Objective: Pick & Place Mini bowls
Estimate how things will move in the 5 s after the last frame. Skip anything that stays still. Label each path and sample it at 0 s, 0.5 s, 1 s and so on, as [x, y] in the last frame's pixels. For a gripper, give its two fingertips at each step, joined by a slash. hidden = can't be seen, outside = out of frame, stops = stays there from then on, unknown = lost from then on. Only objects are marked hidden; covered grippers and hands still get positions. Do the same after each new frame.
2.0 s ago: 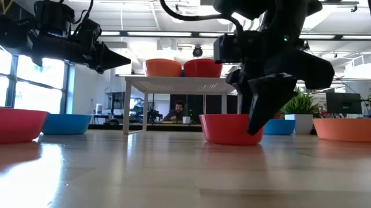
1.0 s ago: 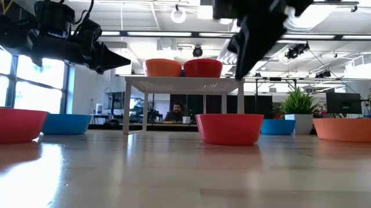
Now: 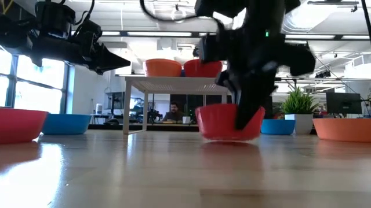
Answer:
red bowl: [230, 122] [200, 45] [211, 41] [207, 57] [206, 63] [205, 66] stops
robot's left gripper: [131, 63]/[131, 63] [131, 63]/[131, 63] [131, 63]/[131, 63] [131, 63]/[131, 63] [130, 64]/[130, 64] [130, 65]/[130, 65] [130, 68]/[130, 68] [129, 72]/[129, 72] [129, 72]/[129, 72] [120, 68]/[120, 68] [92, 88]/[94, 85]
robot's right gripper: [238, 128]/[238, 128] [199, 44]/[199, 44] [206, 40]/[206, 40] [203, 55]/[203, 55] [199, 58]/[199, 59] [203, 41]/[203, 44] [194, 28]/[194, 29] [208, 22]/[208, 22] [227, 34]/[227, 34] [229, 37]/[229, 37] [229, 39]/[229, 39]

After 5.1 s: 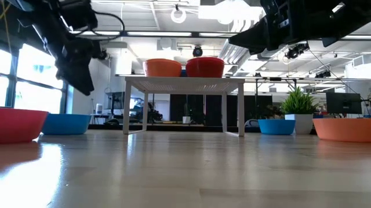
blue bowl: [65, 124] [65, 124] [69, 117] [89, 83] [119, 50] [150, 55] [182, 60] [187, 63] [185, 65] stops
robot's left gripper: [89, 94]/[93, 90] [74, 116]/[79, 115] [73, 118]/[73, 118] [95, 78]/[95, 78] [126, 23]/[126, 23] [166, 28]/[166, 28] [184, 51]/[184, 51] [182, 61]/[182, 61] stops

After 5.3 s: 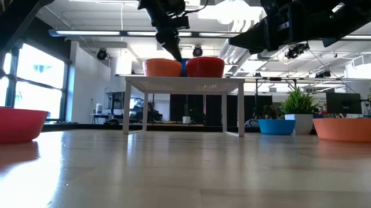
blue bowl: [185, 66] [185, 66] [184, 73] stops
orange bowl: [347, 130] [347, 130] [347, 130] [347, 130] [347, 130] [347, 130] [347, 130] [347, 130] [347, 130] [345, 130] [293, 122]
robot's left gripper: [180, 62]/[180, 62] [181, 62]/[181, 62] [181, 62]/[181, 62] [181, 47]/[181, 46] [181, 28]/[181, 28] [145, 24]/[145, 24] [129, 40]/[129, 40] [129, 47]/[129, 47] [128, 50]/[128, 50] stops
robot's right gripper: [229, 41]/[229, 41] [229, 41]/[229, 41] [229, 41]/[229, 41] [230, 42]/[230, 42] [230, 43]/[230, 44] [231, 52]/[231, 52] [256, 62]/[256, 65] [296, 78]/[299, 80] [330, 112]/[336, 110] [328, 134]/[335, 132] [283, 106]/[283, 106]

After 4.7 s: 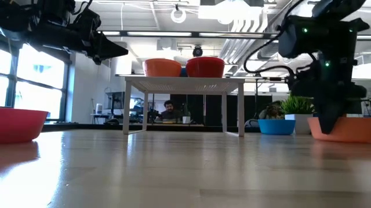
orange bowl: [343, 129] [260, 117] [188, 126] [167, 127] [167, 128] [167, 128] [167, 128] [167, 128] [160, 127] [157, 74] [157, 32]
robot's left gripper: [128, 51]/[128, 51] [128, 51]/[128, 51] [128, 53]/[128, 52] [127, 55]/[127, 55] [130, 52]/[130, 52] [133, 60]/[133, 60] [142, 79]/[136, 77] [147, 114]/[137, 116] [144, 129]/[141, 130] [151, 65]/[150, 65] [156, 17]/[156, 17]
robot's right gripper: [326, 134]/[327, 134] [258, 107]/[258, 107] [182, 126]/[182, 125] [192, 97]/[189, 96] [221, 69]/[221, 69] [238, 65]/[238, 65] stops

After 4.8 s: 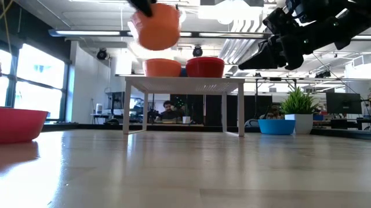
orange bowl: [155, 27] [158, 41] [161, 55] [161, 59] [161, 59] [159, 59] [158, 64] stops
robot's left gripper: [150, 21]/[150, 21] [158, 36]/[158, 36] [162, 55]/[162, 55] [160, 55]/[160, 54] [159, 53]/[158, 51] [155, 52]/[155, 52] [155, 53]/[154, 52] [163, 35]/[163, 35] [163, 31]/[163, 31] [131, 40]/[131, 40] [128, 45]/[128, 45]
robot's right gripper: [239, 67]/[239, 67] [238, 65]/[238, 65] [238, 66]/[238, 66] [238, 66]/[238, 66] [238, 66]/[238, 66] [238, 66]/[238, 66] [238, 66]/[238, 66] [238, 66]/[238, 66] [239, 67]/[239, 67] [271, 85]/[276, 87] [295, 112]/[304, 113]

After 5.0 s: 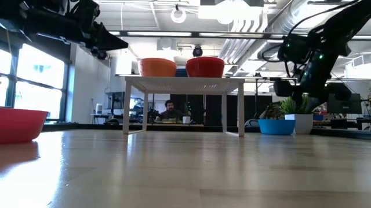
blue bowl: [277, 127] [274, 127] [273, 127] [272, 127] [272, 127] [274, 121] [269, 91] [220, 69] [189, 61] [188, 67] [186, 71]
robot's right gripper: [295, 112]/[304, 113] [289, 125]/[295, 126] [285, 120]/[286, 120] [265, 105]/[268, 105] [266, 120]/[267, 119] [271, 129]/[271, 128] [263, 78]/[263, 78] [205, 41]/[205, 42] [183, 61]/[183, 61] [185, 67]/[185, 67] [184, 66]/[184, 66]

